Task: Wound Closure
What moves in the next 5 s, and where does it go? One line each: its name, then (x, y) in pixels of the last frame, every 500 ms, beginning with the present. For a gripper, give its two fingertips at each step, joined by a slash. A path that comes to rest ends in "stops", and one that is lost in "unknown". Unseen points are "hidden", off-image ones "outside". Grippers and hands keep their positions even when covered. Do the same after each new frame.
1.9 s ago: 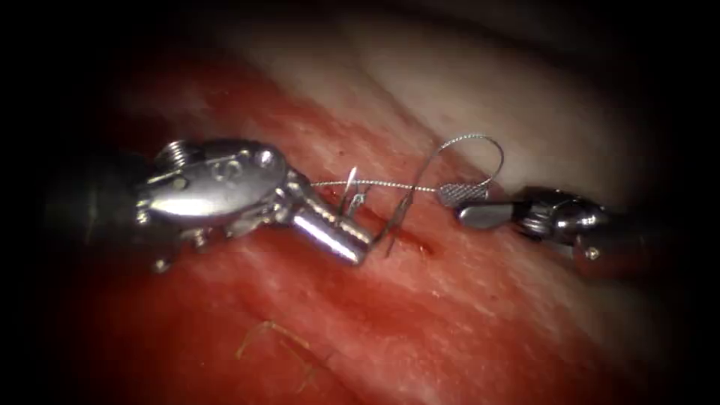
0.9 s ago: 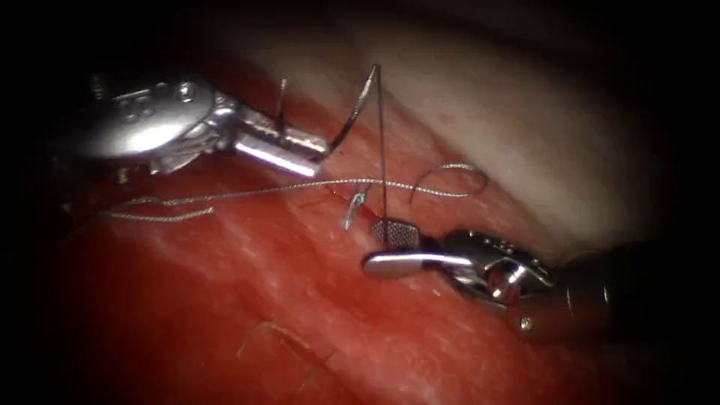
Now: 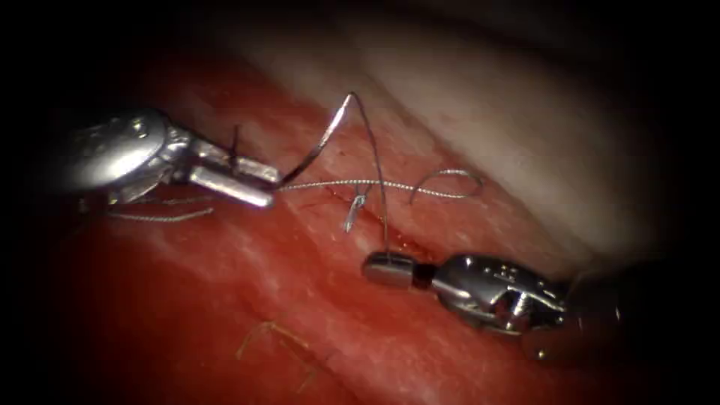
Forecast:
curved suture needle: (292, 152) (242, 208) (219, 198) (210, 158) (209, 150) (208, 158) (197, 157) (181, 144) (172, 135) stops
long suture thread: (343, 182) (318, 208) (302, 193) (289, 149) (290, 141) (334, 168) (341, 191) (305, 201) (295, 198) (295, 188) (291, 222)
left gripper: (279, 177)/(270, 201) (226, 245)/(216, 272) (202, 236)/(193, 262) (190, 187)/(183, 213) (189, 177)/(182, 203) (191, 189)/(184, 214) (180, 188)/(173, 213) (160, 175)/(153, 198) (155, 165)/(150, 187) (155, 163)/(150, 186) (156, 158)/(151, 181)
right gripper: (366, 261)/(362, 269) (343, 338)/(340, 347) (349, 315)/(343, 342) (377, 245)/(368, 301) (372, 245)/(367, 273) (369, 295)/(367, 304) (369, 314)/(367, 347) (370, 302)/(367, 375) (379, 247)/(374, 315) (379, 254)/(376, 274) (353, 338)/(351, 348)

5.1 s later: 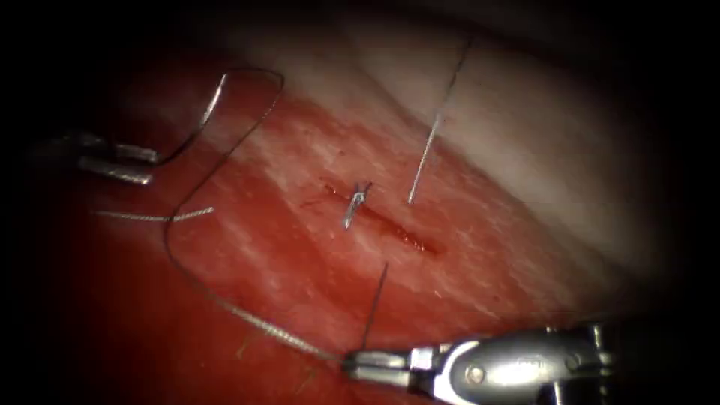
curved suture needle: (171, 128) (171, 128) (171, 128) (171, 128) (170, 129) (169, 130) (169, 130) (171, 130) (172, 131) (170, 125) (142, 98)
long suture thread: (290, 231) (290, 247) (276, 231) (274, 208) (265, 206) (254, 223) (254, 223) (254, 223) (254, 223) (254, 221) (257, 192)
left gripper: (156, 156)/(151, 180) (156, 156)/(151, 180) (156, 156)/(150, 179) (155, 155)/(150, 179) (155, 156)/(149, 180) (154, 158)/(147, 181) (155, 160)/(148, 182) (156, 160)/(151, 182) (158, 160)/(153, 183) (159, 152)/(154, 175) (141, 115)/(136, 135)
right gripper: (347, 358)/(344, 368) (318, 402)/(317, 403) (356, 286)/(354, 346) (373, 253)/(370, 287) (389, 244)/(385, 278) (418, 206)/(411, 264) (439, 143)/(433, 173) (426, 124)/(421, 142) (415, 136)/(412, 144) (418, 143)/(416, 152) (421, 125)/(417, 154)

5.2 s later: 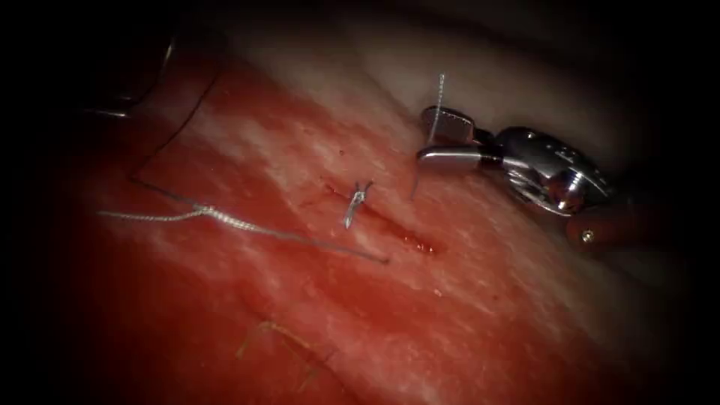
curved suture needle: (126, 85) (122, 104) (122, 104) (122, 104) (124, 104) (140, 107) (151, 110) (156, 115) (161, 119) stops
long suture thread: (259, 174) (274, 169) (274, 169) (277, 161) (281, 151) (306, 152) (331, 158) (350, 167) (366, 175) (366, 177) (370, 179)
left gripper: (130, 97)/(126, 115) outside outside (157, 115)/(159, 176) (172, 144)/(170, 153) (223, 171)/(221, 182) (277, 181)/(276, 194) (309, 184)/(308, 197) (335, 187)/(334, 200) (334, 190)/(333, 203) (320, 154)/(320, 216)
right gripper: (423, 115)/(417, 156) (426, 116)/(422, 158) (448, 121)/(442, 169) (463, 126)/(455, 180) (465, 133)/(457, 189) (458, 180)/(446, 252) (415, 189)/(397, 270) (382, 160)/(360, 248) (355, 141)/(332, 224) (353, 157)/(342, 195) (366, 168)/(362, 180)

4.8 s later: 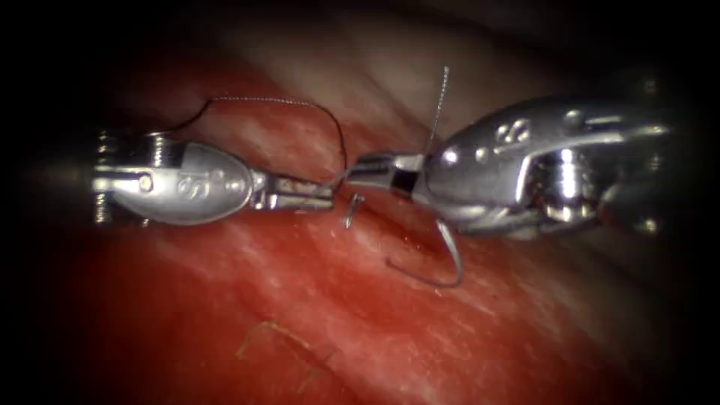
long suture thread: (366, 178) (377, 180) (379, 180) (381, 179) (383, 176) (388, 170) (394, 159) (401, 151) (402, 146) (398, 149) (394, 152)
left gripper: (333, 191)/(332, 205) (302, 98)/(302, 233) (318, 117)/(313, 224) (332, 137)/(324, 214) (333, 162)/(329, 198) (329, 170)/(327, 182) (320, 156)/(318, 167) (353, 135)/(351, 146) (378, 148)/(376, 158) (378, 182)/(378, 192) (364, 195)/(364, 207)
right gripper: (352, 166)/(348, 178) (386, 170)/(382, 183) (390, 167)/(386, 181) (394, 164)/(389, 179) (399, 164)/(394, 178) (441, 130)/(432, 167) (509, 77)/(495, 136) (422, 116)/(419, 126) (363, 86)/(357, 137) (357, 57)/(342, 130) (364, 61)/(339, 125)

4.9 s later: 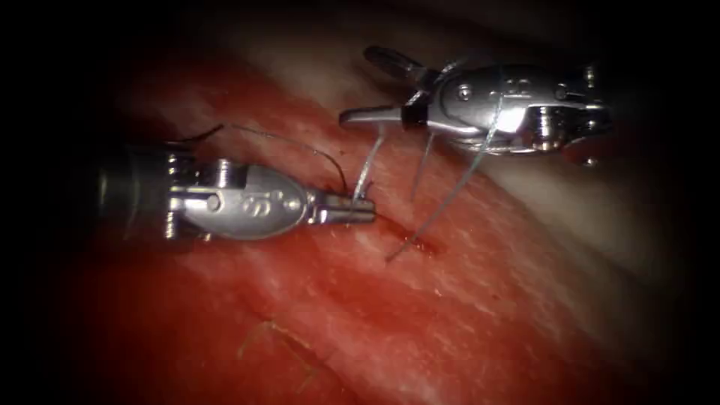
curved suture needle: (171, 130) (163, 124) (162, 108) (169, 106) (172, 110) (175, 116) stops
long suture thread: (396, 152) (386, 150) (380, 140) (381, 138) (385, 141) (384, 148) (377, 163) (380, 169) (382, 170) (382, 168) (381, 163)
left gripper: (375, 206)/(375, 217) (332, 148)/(331, 160) (335, 78)/(335, 92) (359, 68)/(358, 80) (369, 100)/(369, 110) (357, 153)/(356, 164) (332, 200)/(332, 212) (327, 205)/(327, 216) (335, 204)/(335, 215) (343, 205)/(342, 216) (341, 184)/(340, 195)
right gripper: (366, 53)/(340, 117) (355, 91)/(333, 155) (339, 123)/(320, 189) (319, 139)/(301, 208) (320, 120)/(302, 193) (360, 97)/(338, 166) (399, 112)/(371, 166) (418, 128)/(392, 171) (432, 134)/(409, 169) (436, 134)/(416, 161) (421, 137)/(405, 151)

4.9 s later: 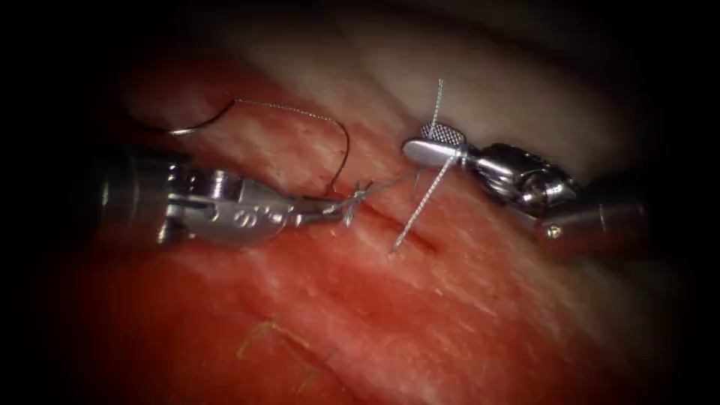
curved suture needle: (178, 119) (169, 110) (163, 96) (165, 88) (171, 81) (177, 77) (187, 70) (203, 59) (216, 49) (222, 45) (223, 47)
long suture thread: (379, 164) (388, 160) (385, 143) (382, 138) (391, 146) (396, 153) (395, 155) (398, 154) (396, 161) (395, 163) (401, 168)
left gripper: (342, 205)/(341, 216) (338, 100)/(336, 110) (339, 54)/(337, 63) outside outside outside outside outside outside outside outside
right gripper: (423, 130)/(404, 146) (411, 162)/(407, 168) (412, 173)/(408, 179) (396, 211)/(392, 218) (386, 254)/(381, 263) (379, 268)/(377, 279) (377, 292)/(376, 304) (382, 289)/(381, 301) (383, 302)/(382, 313) (381, 308)/(380, 320) (385, 302)/(382, 326)

